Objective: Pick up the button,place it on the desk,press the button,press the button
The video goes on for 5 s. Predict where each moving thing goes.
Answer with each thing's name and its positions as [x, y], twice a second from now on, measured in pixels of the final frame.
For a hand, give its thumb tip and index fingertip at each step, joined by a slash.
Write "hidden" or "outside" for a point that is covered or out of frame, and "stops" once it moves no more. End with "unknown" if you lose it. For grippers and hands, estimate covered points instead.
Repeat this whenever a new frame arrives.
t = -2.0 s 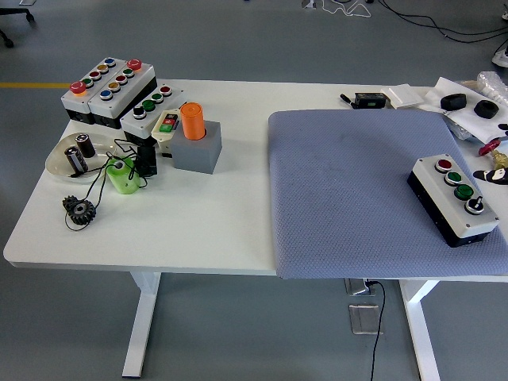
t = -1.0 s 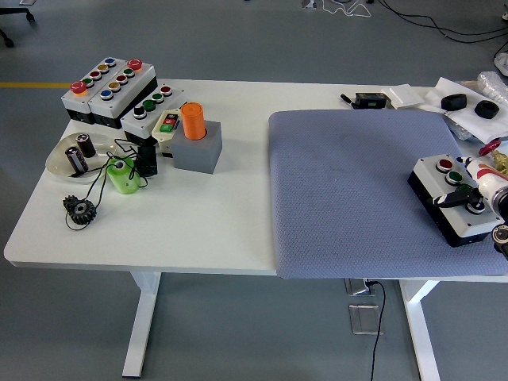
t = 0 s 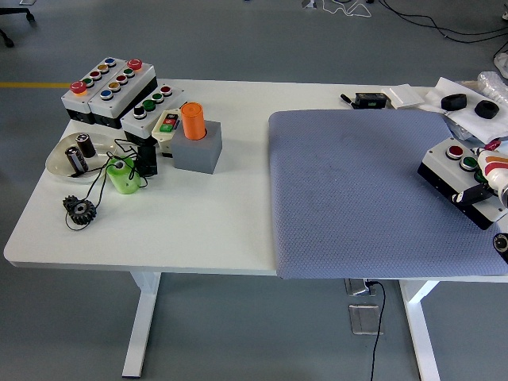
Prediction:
white and black push-button box: [466, 183] [407, 182] [378, 216] [379, 215] [384, 214] [388, 210] stops
white five-fingered robot hand: [452, 199]/[473, 150] [398, 205]/[395, 147] [376, 240]/[349, 187] [378, 239]/[349, 187] [383, 237]/[355, 186] [388, 232]/[361, 181] [395, 223]/[364, 170] [390, 202]/[374, 137] [385, 200]/[382, 158] [381, 209]/[383, 187] [379, 215]/[383, 194]

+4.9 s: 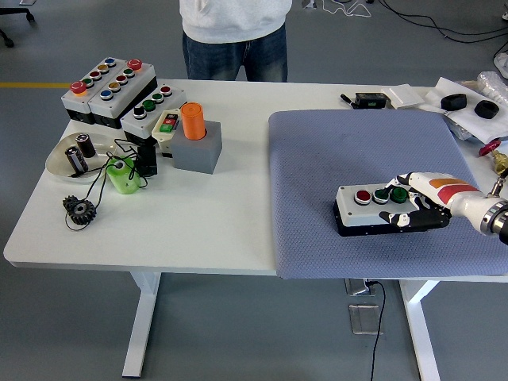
white five-fingered robot hand: [379, 214]/[383, 194] [379, 217]/[383, 197] [366, 215]/[368, 196] [362, 216]/[364, 196] [371, 190]/[372, 169] [433, 117]/[444, 74] outside outside outside outside outside
bystander's hand: outside outside outside outside [187, 26]/[193, 16] [9, 56]/[21, 49] outside outside outside outside outside

